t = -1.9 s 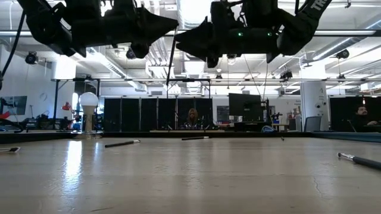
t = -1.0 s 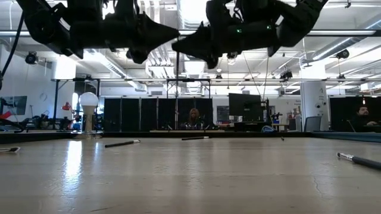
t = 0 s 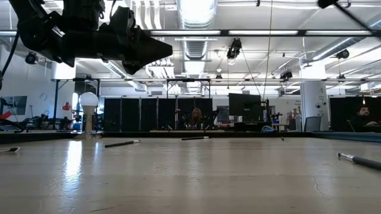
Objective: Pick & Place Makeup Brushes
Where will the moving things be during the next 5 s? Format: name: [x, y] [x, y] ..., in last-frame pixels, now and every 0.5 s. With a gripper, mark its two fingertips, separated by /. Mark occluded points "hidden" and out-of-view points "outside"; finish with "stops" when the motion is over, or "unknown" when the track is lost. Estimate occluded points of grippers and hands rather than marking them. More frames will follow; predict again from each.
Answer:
robot's left gripper: [170, 52]/[170, 49] [170, 53]/[170, 50] [170, 54]/[170, 51] [170, 54]/[170, 52] [170, 55]/[170, 52] [169, 57]/[170, 54] [169, 60]/[169, 57] [169, 61]/[169, 58] [168, 65]/[168, 63] stops
robot's right gripper: [322, 7]/[322, 7] outside outside outside outside [368, 18]/[368, 18] [272, 80]/[272, 80] [258, 101]/[258, 101] [279, 113]/[282, 113] [277, 134]/[285, 135] [279, 141]/[281, 141]

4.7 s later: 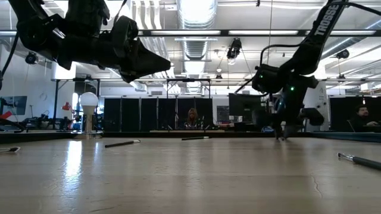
black makeup brush: [282, 139] [282, 140] [282, 141] [272, 140] [268, 141] [268, 133] [268, 120] [322, 81] hidden hidden hidden
robot's right gripper: [277, 140]/[284, 140] [280, 140]/[280, 140] [279, 144]/[279, 144] [253, 124]/[256, 125] [240, 142]/[244, 141] [240, 144]/[241, 144] [233, 122]/[233, 122] [276, 73]/[276, 74] [331, 21]/[331, 21] outside outside

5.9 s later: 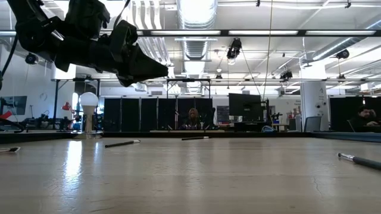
black makeup brush: [123, 143] [123, 143] [123, 143] [123, 143] [123, 143] [123, 143] [123, 142] [123, 138] [124, 135] [136, 117] [171, 75]
robot's left gripper: [166, 73]/[166, 70] [166, 73]/[166, 70] [166, 73]/[166, 70] [165, 73]/[166, 71] [164, 78]/[165, 76] [148, 108]/[150, 107] [129, 123]/[133, 122] [133, 131]/[138, 131] [135, 142]/[136, 142] [161, 100]/[161, 100] [175, 52]/[175, 52]
robot's right gripper: outside outside [378, 12]/[378, 12] [248, 44]/[248, 44] [218, 75]/[218, 75] [211, 95]/[212, 95] [211, 96]/[211, 96] [211, 96]/[211, 96] [211, 96]/[211, 96] [214, 100]/[214, 100] [193, 64]/[193, 66]

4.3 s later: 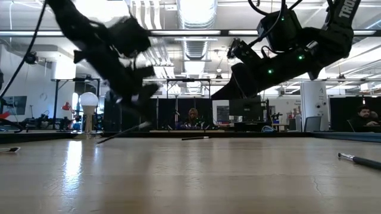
black makeup brush: [124, 133] [161, 85] [187, 71] [211, 64] [235, 58] [308, 36] hidden hidden hidden hidden hidden
robot's left gripper: [149, 120]/[149, 120] [170, 60]/[170, 60] [186, 34]/[186, 34] [188, 26]/[188, 26] [188, 36]/[188, 36] [187, 51]/[187, 51] [186, 58]/[186, 58] [186, 62]/[186, 62] [186, 62]/[186, 62] [186, 63]/[186, 63] [181, 74]/[181, 74]
robot's right gripper: [212, 97]/[212, 97] [202, 74]/[203, 74] [181, 47]/[183, 55] [178, 43]/[178, 45] [220, 47]/[220, 48] [321, 6]/[321, 7] outside outside outside outside outside

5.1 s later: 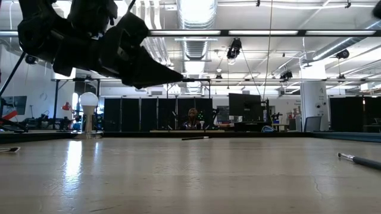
black makeup brush: [363, 161] [363, 161] [334, 162] [305, 163] [237, 134] [213, 116] [204, 110] [198, 106] [196, 106] [198, 85] [201, 49]
robot's left gripper: [180, 78]/[180, 78] [176, 87]/[176, 87] [175, 94]/[175, 94] [178, 102]/[178, 102] [179, 119]/[180, 112] [184, 117]/[185, 110] [196, 100]/[197, 95] [197, 112]/[196, 110] [190, 128]/[190, 128] [185, 107]/[185, 106] [204, 68]/[204, 68]
robot's right gripper: outside [363, 125]/[349, 124] [353, 156]/[333, 151] [347, 161]/[346, 161] [279, 107]/[278, 107] [248, 78]/[248, 78] [231, 67]/[231, 67] [222, 61]/[222, 61] [222, 60]/[222, 60] [239, 46]/[239, 46] [233, 10]/[230, 15]

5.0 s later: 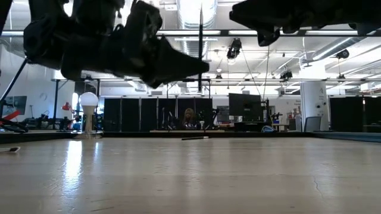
black makeup brush: [201, 49] [215, 36] [218, 34] [224, 43] [275, 34] [357, 12] hidden hidden hidden hidden hidden
robot's left gripper: [204, 68]/[204, 68] [219, 57]/[219, 56] [222, 52]/[222, 52] [221, 56]/[223, 53] [220, 59]/[223, 54] [217, 76]/[220, 73] [217, 79]/[219, 75] [216, 81]/[218, 77] [216, 82]/[218, 79] [216, 82]/[218, 79] [215, 85]/[217, 82]
robot's right gripper: [233, 10]/[230, 15] outside/[214, 1] outside/[212, 1] [214, 4]/[214, 5] outside outside outside outside outside outside outside

